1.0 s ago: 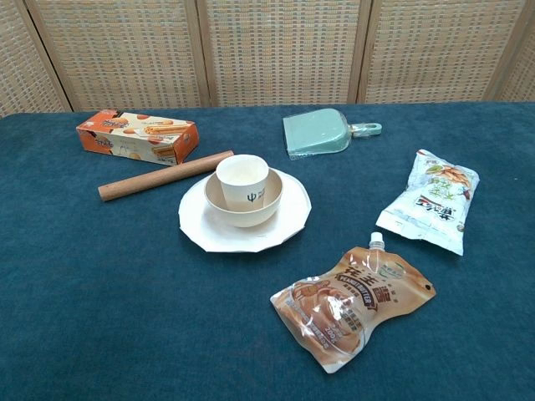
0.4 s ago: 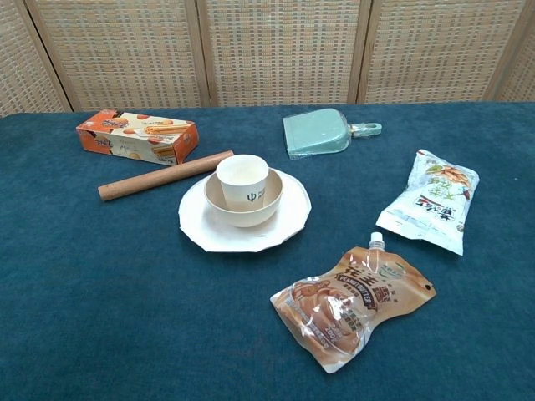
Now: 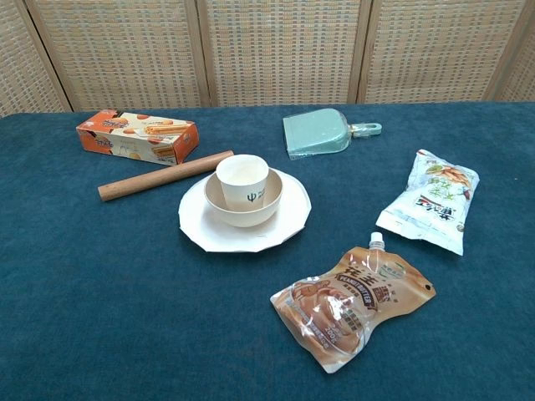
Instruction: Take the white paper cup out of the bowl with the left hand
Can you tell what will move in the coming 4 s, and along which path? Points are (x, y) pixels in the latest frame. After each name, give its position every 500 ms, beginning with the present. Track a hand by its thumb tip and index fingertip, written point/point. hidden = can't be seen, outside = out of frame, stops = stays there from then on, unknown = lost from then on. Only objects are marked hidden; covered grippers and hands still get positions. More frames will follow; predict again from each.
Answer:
white paper cup: (243, 185) (243, 185) (243, 185) (242, 185) (207, 162) (124, 164) (113, 202) (113, 208) (113, 209)
left five-fingered robot hand: outside (120, 165)/(157, 107) (201, 184)/(238, 133) (219, 195)/(247, 155) (186, 163)/(208, 130) (103, 167)/(124, 131) (89, 210)/(117, 165) (53, 214)/(97, 132) (9, 195)/(46, 94)

